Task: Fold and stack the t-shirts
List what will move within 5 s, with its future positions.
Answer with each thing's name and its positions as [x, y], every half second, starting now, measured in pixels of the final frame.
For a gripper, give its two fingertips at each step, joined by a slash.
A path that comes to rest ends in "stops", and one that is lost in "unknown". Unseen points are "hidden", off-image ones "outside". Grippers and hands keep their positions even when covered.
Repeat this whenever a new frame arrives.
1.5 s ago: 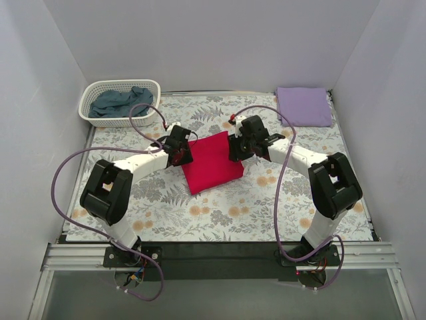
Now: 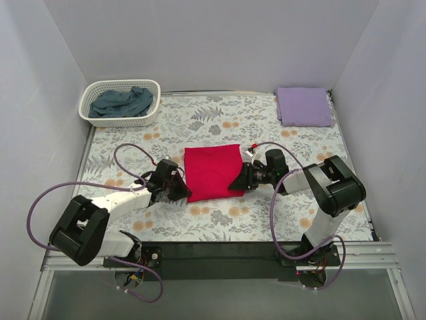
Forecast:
robot's left gripper: [190, 192]/[191, 190] [195, 151]/[197, 146] [197, 150]/[199, 146] [189, 147]/[193, 134] [196, 187]/[201, 179] [189, 197]/[198, 185] [220, 195]/[238, 194] [234, 201]/[245, 206] [240, 201]/[240, 201] [240, 195]/[240, 195] [243, 190]/[243, 190]
robot's right gripper: [229, 187]/[232, 187] [227, 152]/[230, 152] [231, 150]/[235, 152] [240, 148]/[244, 149] [237, 183]/[240, 182] [242, 188]/[245, 188] [265, 161]/[287, 160] [274, 176]/[296, 179] [262, 181]/[280, 187] [241, 173]/[253, 178] [228, 178]/[236, 180]

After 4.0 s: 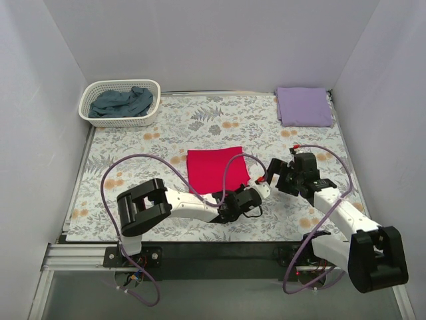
red folded t-shirt: [216, 174] [216, 173] [216, 172] [221, 164] [244, 126] [277, 104] [294, 97] [301, 101] [305, 101] [309, 101] [311, 101]
robot's left gripper: [240, 200]/[240, 200] [240, 195]/[240, 195] [243, 190]/[243, 190] [232, 182]/[246, 182] [168, 150]/[185, 135] [156, 158]/[172, 143] [156, 160]/[173, 145] [156, 161]/[173, 147] [156, 161]/[173, 147] [157, 161]/[174, 146] [148, 148]/[163, 130]
robot's right gripper: [261, 181]/[278, 187] [240, 173]/[251, 177] [228, 178]/[235, 180] [236, 170]/[237, 170] [258, 129]/[259, 129] [285, 94]/[286, 93] [312, 95]/[313, 95] [315, 108]/[316, 107] [322, 105]/[327, 103] [337, 97]/[351, 97] [335, 83]/[362, 89]

